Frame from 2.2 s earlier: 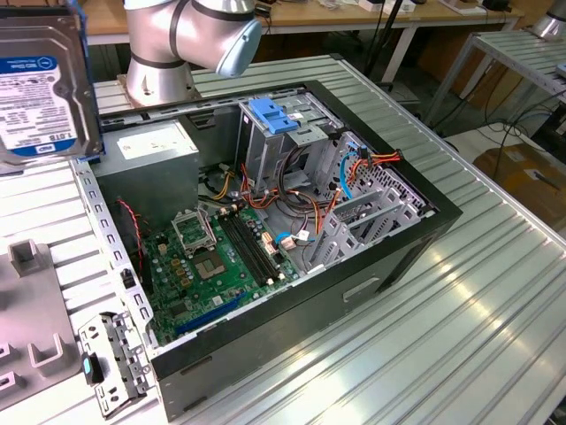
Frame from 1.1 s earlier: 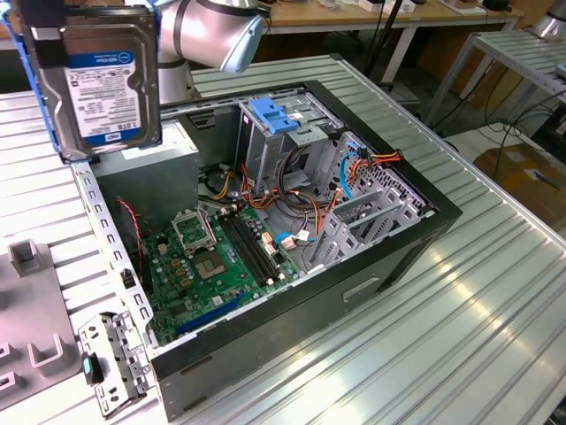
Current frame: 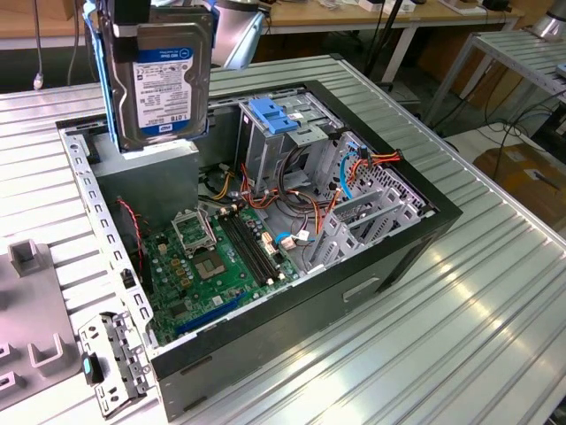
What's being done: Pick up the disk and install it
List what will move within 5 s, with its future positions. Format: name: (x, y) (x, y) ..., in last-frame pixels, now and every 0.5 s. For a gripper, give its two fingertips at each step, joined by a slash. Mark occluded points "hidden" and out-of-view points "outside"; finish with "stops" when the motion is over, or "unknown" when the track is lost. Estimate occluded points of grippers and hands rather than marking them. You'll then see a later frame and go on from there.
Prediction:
hard disk in blue caddy: (156, 77) (161, 81) (164, 85) (165, 86) (166, 88) (168, 90) (171, 94) (175, 99) (179, 104) (187, 105) (198, 104)
gripper: (120, 48)/(129, 63) (125, 52)/(135, 67) (130, 58)/(139, 74) (130, 58)/(140, 74) (130, 58)/(140, 74) (131, 60)/(141, 76) (134, 65)/(144, 81) (138, 70)/(148, 87) (142, 76)/(153, 93) (149, 77)/(160, 94) (164, 75)/(175, 92)

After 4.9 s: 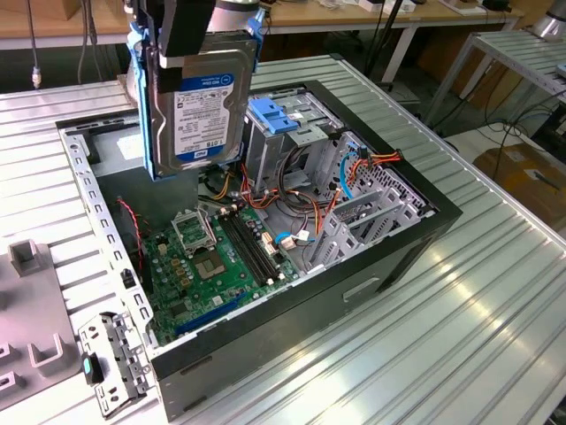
hard disk in blue caddy: (195, 104) (209, 102) (220, 104) (228, 113) (244, 117) (262, 119) (278, 116) (293, 114) (309, 111) (325, 108) (329, 113)
gripper: (161, 75)/(172, 92) (179, 73)/(191, 89) (184, 74)/(196, 90) (194, 87)/(207, 104) (209, 93)/(223, 110) (229, 90)/(244, 107) (253, 87)/(267, 103) (272, 84)/(287, 99) (294, 80)/(309, 95) (303, 79)/(318, 93) (303, 79)/(318, 93)

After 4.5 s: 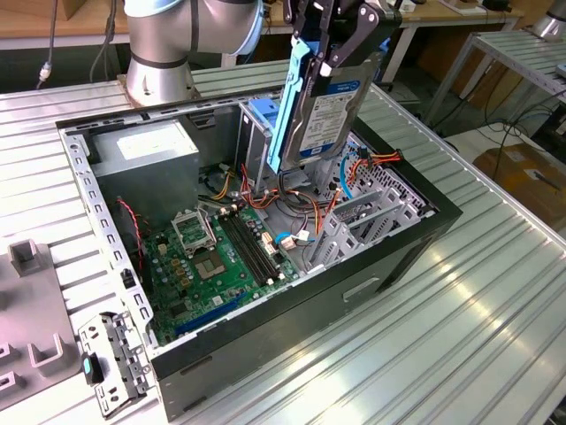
hard disk in blue caddy: (325, 108) (329, 113) (334, 118) (340, 124) (349, 130) (358, 129) (364, 128) (367, 129) (369, 131) (372, 132) (377, 135)
gripper: (303, 79)/(318, 93) (303, 79)/(318, 93) (309, 84)/(324, 100) (321, 96)/(337, 112) (330, 102)/(346, 118) (340, 100)/(357, 116) (349, 98)/(366, 113) (350, 98)/(367, 113) (350, 98)/(367, 113) (355, 103)/(372, 119) (363, 111)/(380, 127)

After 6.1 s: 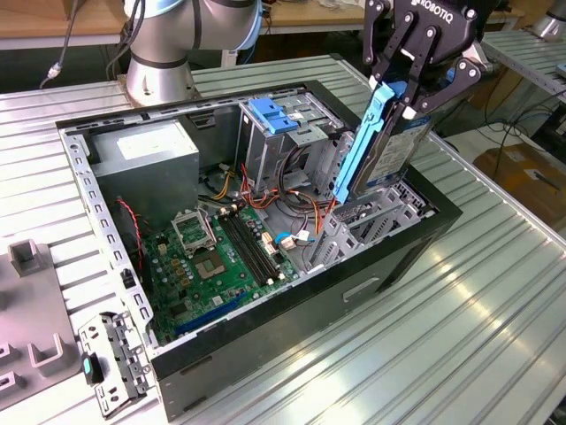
hard disk in blue caddy: (387, 142) (387, 145) (386, 146) (386, 147) (385, 151) (383, 155) (382, 160) (381, 164) stops
gripper: (377, 114)/(395, 130) (377, 118)/(393, 134) (376, 119)/(393, 135) (376, 119)/(393, 135) (376, 119)/(393, 135) (376, 120)/(392, 135) (373, 126)/(390, 141) (372, 137)/(388, 152) stops

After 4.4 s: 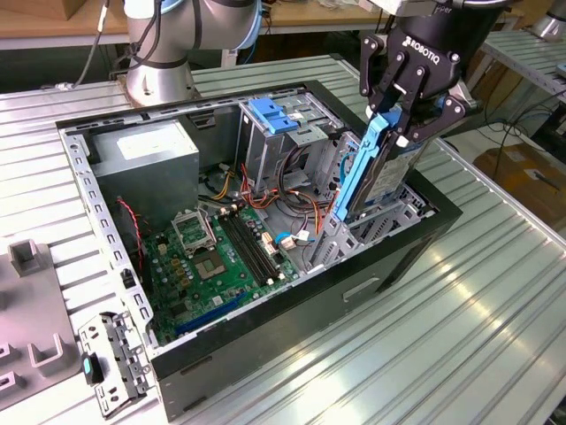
hard disk in blue caddy: (381, 165) (380, 166) (380, 166) (373, 182) (356, 222) (352, 230) stops
gripper: (373, 140)/(389, 155) (373, 141)/(389, 156) (373, 141)/(389, 156) (373, 141)/(389, 156) (368, 145)/(388, 164) (367, 158)/(379, 169) (369, 170)/(370, 170) (366, 176)/(367, 177) (366, 182)/(366, 182) stops

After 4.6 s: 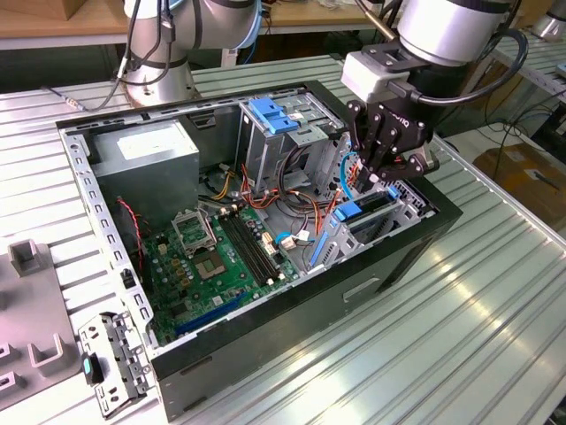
gripper: (365, 186)/(365, 186) (365, 186)/(365, 186) (365, 186)/(365, 186) (366, 186)/(366, 186) (372, 183)/(373, 183) (379, 179)/(380, 180) (387, 173)/(387, 173) (394, 168)/(394, 169) (396, 164)/(396, 164) (401, 162)/(401, 162) (410, 157)/(410, 157)

